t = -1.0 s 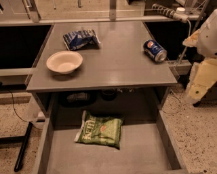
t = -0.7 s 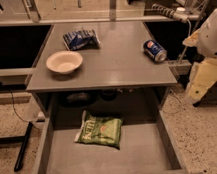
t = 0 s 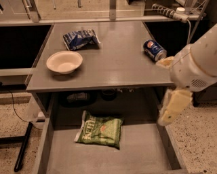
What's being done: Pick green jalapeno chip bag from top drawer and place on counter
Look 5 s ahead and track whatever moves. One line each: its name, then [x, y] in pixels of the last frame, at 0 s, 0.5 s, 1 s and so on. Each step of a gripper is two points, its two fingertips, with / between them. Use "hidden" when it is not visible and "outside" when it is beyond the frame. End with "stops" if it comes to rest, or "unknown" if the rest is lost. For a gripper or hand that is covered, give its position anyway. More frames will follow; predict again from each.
robot gripper: [156, 64]/[161, 123] [138, 81]/[142, 138] [126, 96]/[130, 147] [124, 98]/[127, 149] [121, 105]/[122, 151] [119, 109]/[115, 152] [115, 113]/[109, 149] [110, 116]/[105, 145] [105, 119]/[100, 140] [103, 124]/[101, 135] [103, 124]/[102, 133]

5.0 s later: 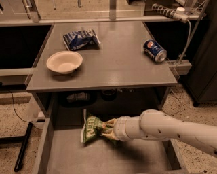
green jalapeno chip bag: [101, 128] [101, 123] [103, 114] [111, 101] [118, 86] [117, 79] [116, 61] [117, 46] [116, 42] [115, 47] [115, 48]
robot gripper: [103, 124]/[102, 133] [104, 119]/[103, 128] [109, 107]/[107, 118] [118, 93]/[116, 104] [127, 75]/[124, 88] [126, 69]/[123, 80] [125, 52]/[121, 63] [126, 40]/[121, 49] [124, 38]/[119, 46] [123, 41]/[117, 49] [123, 42]/[117, 50]

